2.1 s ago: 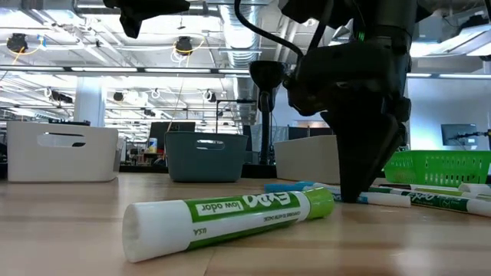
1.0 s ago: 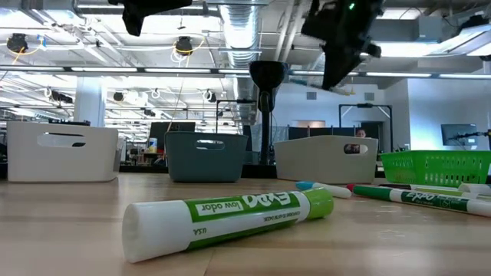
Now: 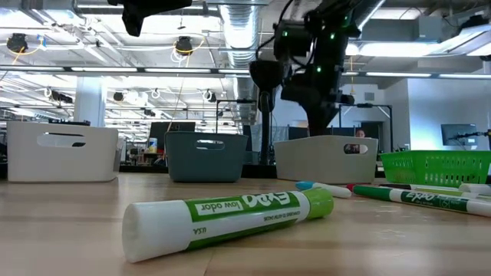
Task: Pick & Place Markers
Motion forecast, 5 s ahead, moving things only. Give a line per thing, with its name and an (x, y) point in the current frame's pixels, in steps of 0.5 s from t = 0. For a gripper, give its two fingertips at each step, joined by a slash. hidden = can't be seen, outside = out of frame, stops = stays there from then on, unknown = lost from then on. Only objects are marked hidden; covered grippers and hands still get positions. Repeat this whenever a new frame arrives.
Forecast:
thin red marker: (403, 192) (403, 192) (403, 192) (403, 192) (403, 192) (402, 193) (401, 194) (399, 195) (335, 119) (316, 130) hidden
grey marker with blue cap: (323, 189) (323, 189) (323, 189) (323, 189) (323, 189) (320, 189) (302, 189) (285, 189) stops
thin dark green Expo marker: (428, 199) (428, 199) (428, 199) (427, 200) (425, 201) (423, 202) (418, 203) (413, 204) (410, 205) (415, 203) (421, 202)
robot's right gripper: (313, 140)/(313, 140) (309, 115)/(310, 115) (325, 113)/(328, 114) (367, 98)/(369, 102) (417, 148)/(417, 150) (407, 195)/(409, 194) (386, 178)/(390, 179) (380, 212)/(382, 211) (330, 121)/(331, 121) (313, 132)/(314, 132) (308, 166)/(311, 166)

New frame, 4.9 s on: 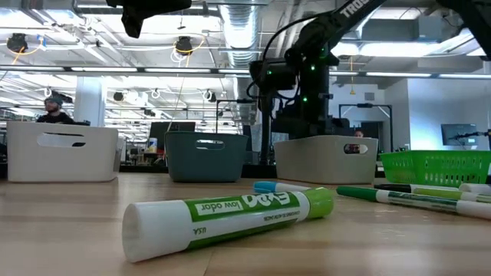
thin lime green marker: (460, 197) (460, 197) (460, 197) (460, 195) (460, 195) (460, 195) (460, 195) (460, 195) (460, 195) (458, 195) (389, 130)
thin dark green Expo marker: (420, 202) (427, 200) (434, 198) (440, 197) (440, 197) (440, 197) (440, 197) (440, 197) (436, 198) (423, 201) (413, 204)
robot's left gripper: (191, 2)/outside (191, 2)/outside (191, 1)/outside (191, 1)/outside (191, 1)/outside (191, 0)/outside outside outside (227, 30)/(228, 18) (227, 26)/(228, 14) (227, 25)/(228, 13)
robot's right gripper: (310, 166)/(313, 166) (313, 164)/(319, 163) (317, 112)/(327, 111) (344, 8)/(354, 19) (372, 5)/(378, 15) (415, 83)/(419, 84) (475, 72)/(478, 75) (442, 138)/(448, 142) (438, 193)/(446, 195) (438, 207)/(440, 207) (351, 121)/(352, 122)

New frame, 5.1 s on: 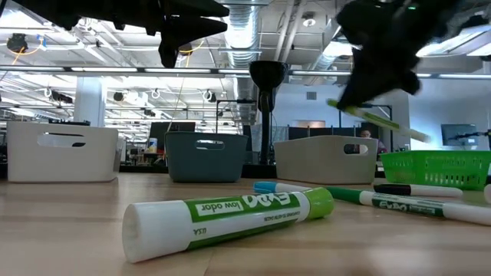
thin lime green marker: (378, 120) (338, 119) hidden hidden hidden hidden hidden hidden hidden hidden hidden
thick lime green Expo marker: (229, 220) (229, 220) (229, 220) (229, 220) (229, 220) (229, 220) (229, 220) (229, 220) (226, 211) (241, 202) (214, 78)
robot's left gripper: (227, 25)/(228, 13) (227, 25)/(228, 13) (226, 27)/(227, 15) outside outside (261, 54)/(264, 25) (271, 144)/(278, 117) (264, 177)/(273, 158) (246, 226)/(252, 224) (243, 223)/(246, 224) (221, 87)/(224, 84)
robot's right gripper: (340, 110)/(341, 111) (310, 118)/(312, 118) (307, 160)/(310, 160) (299, 140)/(306, 142) (315, 60)/(317, 70) (334, 37)/(333, 49) (349, 39)/(347, 53) (351, 41)/(348, 56) (351, 60)/(349, 73) stops

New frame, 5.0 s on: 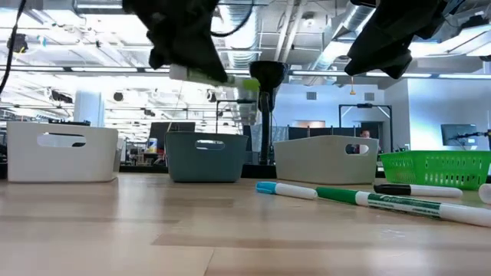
thick lime green Expo marker: (214, 78) (183, 126) hidden hidden hidden hidden hidden hidden hidden hidden hidden
thick teal marker: (489, 194) (489, 194) (489, 194) (489, 194) (489, 194) (489, 194) (489, 194) (486, 193) (460, 175) (330, 65) (262, 33)
robot's left gripper: (221, 87)/(224, 84) (191, 125)/(194, 125) (196, 141)/(200, 140) (189, 146)/(194, 145) (198, 140)/(205, 137) (205, 67)/(208, 60) (205, 63)/(207, 55) (208, 77)/(210, 71) (209, 76)/(211, 68) (231, 58)/(227, 45) (249, 50)/(247, 29)
robot's right gripper: (351, 58)/(348, 71) (348, 59)/(346, 72) (340, 63)/(339, 76) (335, 67)/(335, 78) (334, 70)/(336, 82) outside outside outside outside (328, 71)/(328, 76) (263, 54)/(265, 59)

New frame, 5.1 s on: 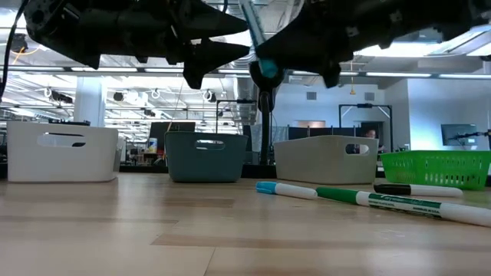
thick teal marker: (256, 32) (226, 51) (226, 58) (217, 102) (203, 136) hidden hidden hidden hidden hidden hidden
grey marker with black cap: (418, 190) (418, 190) (418, 190) (418, 190) (418, 190) (418, 190) (418, 190) (418, 190) (378, 162) (394, 134) (423, 137)
robot's left gripper: (249, 50)/(247, 28) (248, 49)/(248, 32) (248, 49)/(248, 44) (234, 96)/(237, 94) (213, 141)/(218, 139) (206, 148)/(215, 145) (226, 57)/(229, 46) (218, 53)/(217, 39) (202, 84)/(202, 73) (203, 84)/(202, 73) (204, 81)/(203, 69)
robot's right gripper: (259, 56)/(261, 60) (224, 69)/(227, 73) (228, 62)/(232, 70) (241, 101)/(248, 108) (241, 102)/(249, 109) (253, 88)/(258, 100) (390, 157)/(387, 154) (400, 200)/(396, 190) (388, 201)/(388, 200) (373, 107)/(374, 107) (407, 149)/(409, 148)

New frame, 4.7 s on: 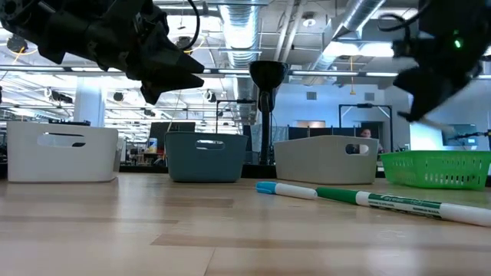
grey marker with black cap: (426, 122) (420, 150) hidden hidden hidden hidden hidden hidden hidden hidden hidden
grey marker with blue cap: (287, 190) (287, 190) (287, 190) (287, 190) (287, 190) (287, 190) (289, 190) (294, 154) (368, 96) (421, 130) hidden
thin dark green Expo marker: (410, 205) (410, 205) (410, 205) (410, 205) (410, 205) (410, 205) (412, 205) (419, 205) (432, 202) (445, 200) (458, 198)
robot's left gripper: (203, 83)/(203, 71) (204, 81)/(203, 69) (202, 36)/(192, 20) (276, 89)/(273, 78) (271, 113)/(271, 105) (245, 27)/(243, 15) (228, 36)/(224, 26) (228, 36)/(224, 26) (222, 49)/(218, 40) stops
robot's right gripper: (411, 120)/(412, 120) (405, 151)/(408, 150) (405, 154)/(411, 152) (385, 126)/(396, 125) (335, 80)/(344, 93) (274, 116)/(281, 127) (266, 175)/(276, 176) (271, 190)/(272, 190) (344, 85)/(345, 85) (408, 134)/(410, 134) (406, 150)/(411, 149)

